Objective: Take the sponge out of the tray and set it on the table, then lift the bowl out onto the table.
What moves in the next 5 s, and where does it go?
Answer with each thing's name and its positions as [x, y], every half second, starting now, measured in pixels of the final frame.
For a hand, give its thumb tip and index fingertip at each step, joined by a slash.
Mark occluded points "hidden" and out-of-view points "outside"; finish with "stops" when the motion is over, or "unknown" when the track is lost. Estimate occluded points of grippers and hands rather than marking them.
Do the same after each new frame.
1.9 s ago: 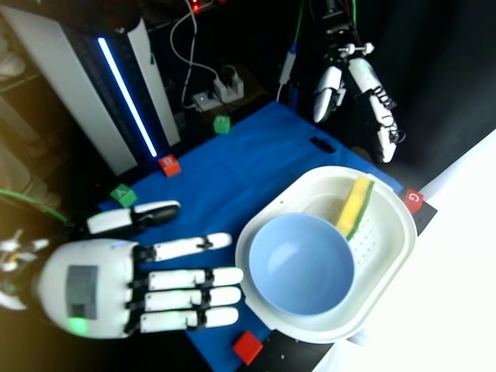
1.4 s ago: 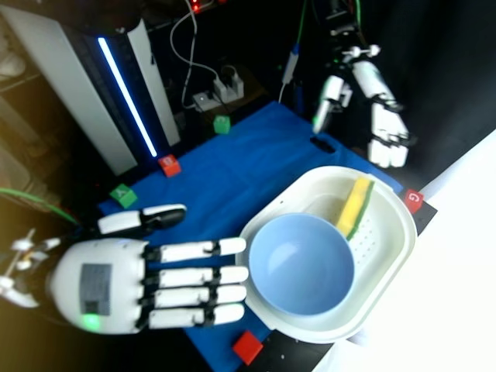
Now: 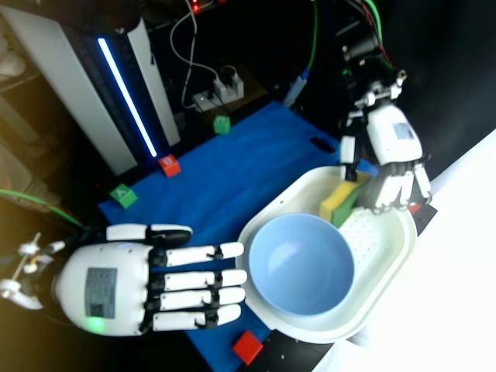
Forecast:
yellow and green sponge: [346, 199] [329, 129] [267, 120] [268, 144] [268, 152] stops
left robot hand: [191, 233]/[243, 249] [193, 230]/[243, 243] [195, 227]/[245, 243] [195, 225]/[245, 241] [196, 223]/[244, 236] [196, 214]/[245, 223] [213, 202]/[273, 206] [241, 207]/[308, 216] [256, 215]/[319, 226] [267, 223]/[324, 235] [271, 233]/[321, 242]
right robot hand: [349, 181]/[361, 205] [332, 96]/[338, 130] [276, 98]/[272, 128] [278, 125]/[275, 151] [272, 123]/[283, 152] [291, 97]/[329, 115] [303, 112]/[359, 126] [302, 117]/[361, 133] [299, 118]/[357, 135] [296, 120]/[352, 137] [293, 121]/[349, 140]

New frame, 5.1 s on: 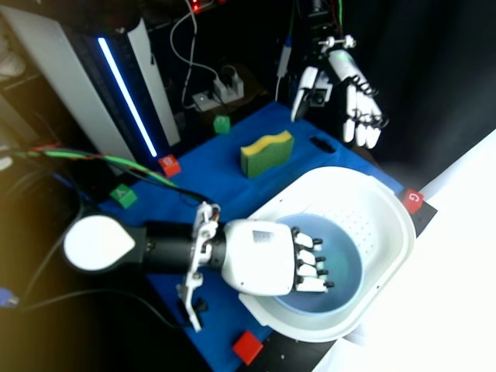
light blue bowl: [312, 264] [308, 276] [302, 271] [300, 254] [286, 246] [278, 242] [285, 240] [285, 240] [285, 240] [297, 250] [304, 249]
white perforated tray: [324, 253] [322, 259] [320, 260] stops
left robot hand: [271, 235]/[320, 243] [275, 229]/[312, 233] [275, 220]/[301, 225] [278, 198]/[298, 203] [267, 176]/[279, 185] [256, 146]/[251, 162] [225, 153]/[262, 164] [239, 183]/[301, 201] [255, 188]/[297, 212] [251, 203]/[291, 222] [258, 204]/[295, 225]
right robot hand: [293, 121]/[348, 141] [290, 120]/[345, 142] [288, 119]/[342, 142] [289, 120]/[342, 142] [291, 120]/[342, 140] [292, 118]/[342, 137] [291, 117]/[342, 136] [291, 117]/[342, 136] [291, 117]/[342, 136] [291, 117]/[342, 136] [290, 119]/[338, 140]

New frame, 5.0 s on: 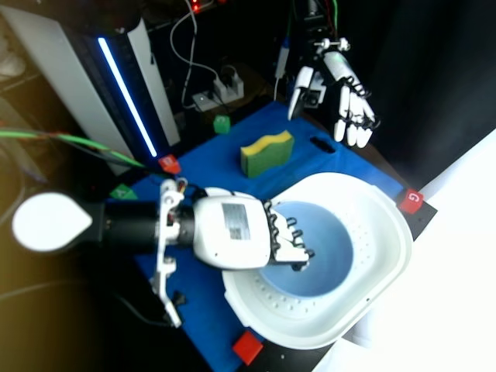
yellow and green sponge: [267, 153] [267, 153] [267, 153] [267, 153] [267, 153] [267, 153] [267, 153] [267, 153] hidden [267, 150] [262, 145]
light blue bowl: [304, 249] [308, 253] [311, 255] [312, 256] [308, 271] [305, 276] [300, 260] [274, 213] [235, 169] [225, 176] [222, 175]
white perforated tray: [316, 260] [316, 260] [317, 260] [317, 259] [314, 266] [313, 270] [313, 270] [313, 270] [314, 272] [316, 275] [317, 276]
left robot hand: [258, 204]/[295, 225] [263, 215]/[304, 239] [267, 218]/[297, 231] [272, 221]/[298, 226] [277, 221]/[298, 228] [279, 221]/[298, 228] [274, 204]/[294, 211] [249, 161]/[267, 170] [215, 127]/[231, 140] [206, 142]/[227, 154] [173, 129]/[231, 144]

